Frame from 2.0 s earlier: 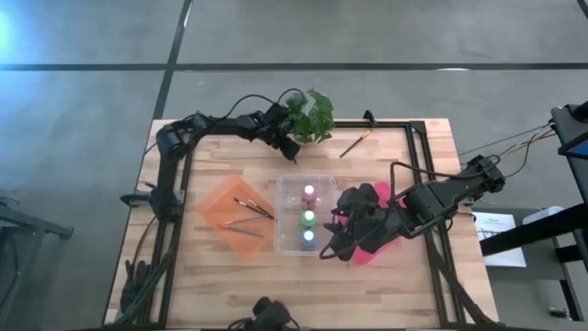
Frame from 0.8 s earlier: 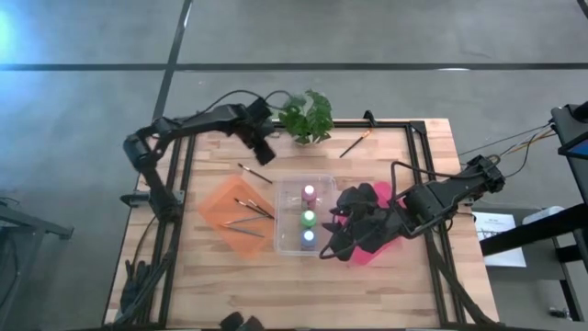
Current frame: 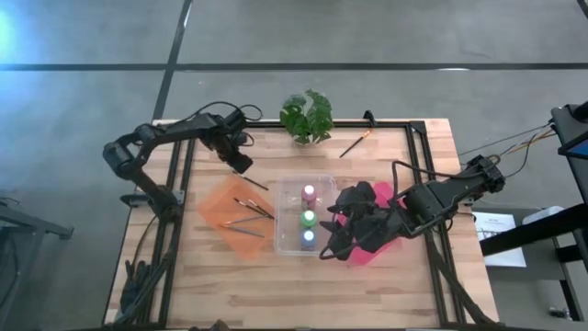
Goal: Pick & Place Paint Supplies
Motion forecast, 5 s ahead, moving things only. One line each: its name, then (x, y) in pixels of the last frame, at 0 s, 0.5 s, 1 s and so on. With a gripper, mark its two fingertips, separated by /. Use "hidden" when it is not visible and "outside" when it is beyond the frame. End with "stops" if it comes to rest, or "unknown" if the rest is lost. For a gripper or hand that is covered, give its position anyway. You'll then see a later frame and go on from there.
thin black paintbrush: (250, 180) (250, 180) (250, 180) (250, 180) (249, 181) (249, 181) (249, 178) (259, 169) (258, 180) (250, 203) (246, 213)
robot's left gripper: (237, 164)/(238, 165) (229, 167)/(234, 168) (229, 170)/(237, 171) (231, 175)/(239, 176) (232, 175)/(240, 174) (232, 174)/(239, 174) (236, 173)/(236, 173) (251, 153)/(251, 153) (248, 151)/(248, 151) (235, 191)/(235, 191) (234, 200)/(234, 199)
robot's right gripper: (321, 223)/(328, 210) (321, 222)/(328, 210) (321, 224)/(328, 211) (323, 228)/(330, 216) stops

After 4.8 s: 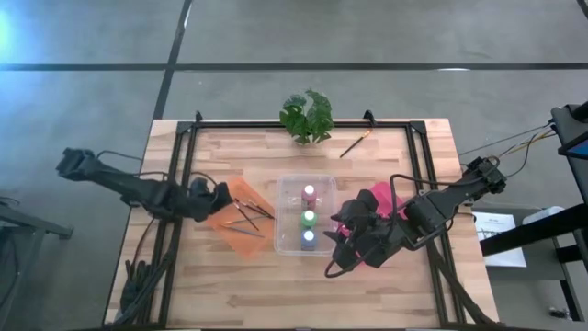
robot's left gripper: (233, 200)/(233, 200) (233, 201)/(235, 199) (242, 203)/(244, 200) (241, 176)/(240, 179) (224, 150)/(225, 154) (220, 143)/(222, 146) (216, 137)/(219, 139) (216, 136)/(218, 138) (216, 136)/(218, 138) (216, 137)/(218, 138) (219, 142)/(221, 144)
robot's right gripper: (325, 232)/(331, 219) (324, 232)/(331, 219) (328, 222)/(337, 211) (346, 183)/(358, 177) (370, 133)/(382, 132) (365, 123)/(375, 127) (360, 128)/(369, 134) (359, 136)/(367, 142) (366, 137)/(367, 138) (368, 143)/(368, 143) (369, 148)/(369, 148)

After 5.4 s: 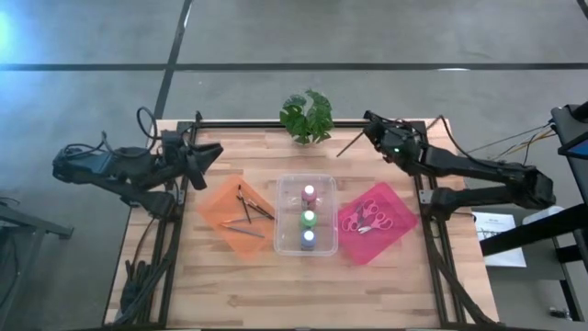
wide orange-bristled paintbrush: (357, 138) (332, 121) (263, 133) (238, 144) (238, 145) (235, 143) (230, 163) (228, 203) (231, 218) stops
robot's left gripper: (221, 144)/(223, 148) (235, 147)/(238, 156) (229, 140)/(234, 153) (230, 145)/(235, 157) (236, 147)/(241, 158) (240, 142)/(241, 144) (234, 144)/(235, 146) (229, 201)/(228, 202) (231, 215)/(230, 216) (232, 211)/(232, 212) (234, 207)/(233, 215)
robot's right gripper: (368, 129)/(368, 129) (342, 111)/(342, 111) (271, 118)/(271, 118) (242, 129)/(242, 129) (241, 130)/(241, 130) (242, 131)/(242, 131) (248, 141)/(248, 141) (271, 155)/(271, 155) (299, 171)/(299, 171) (305, 182)/(306, 182) (306, 182)/(307, 182)

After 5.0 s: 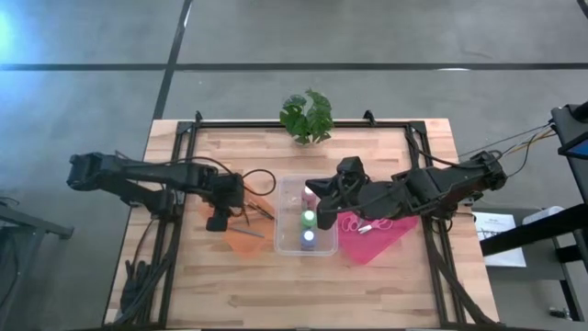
robot's left gripper: (234, 207)/(233, 215) (237, 200)/(237, 208) (240, 202)/(240, 202) (231, 193)/(231, 193) (230, 197)/(230, 197) stops
robot's right gripper: (306, 182)/(307, 182) (307, 182)/(307, 182) (307, 183)/(307, 183) (307, 182)/(307, 182) (306, 180)/(306, 180) (306, 179)/(306, 179) (297, 196)/(297, 195) (282, 228)/(282, 227) (335, 224)/(335, 224) (367, 213)/(367, 213) (371, 208)/(371, 208)

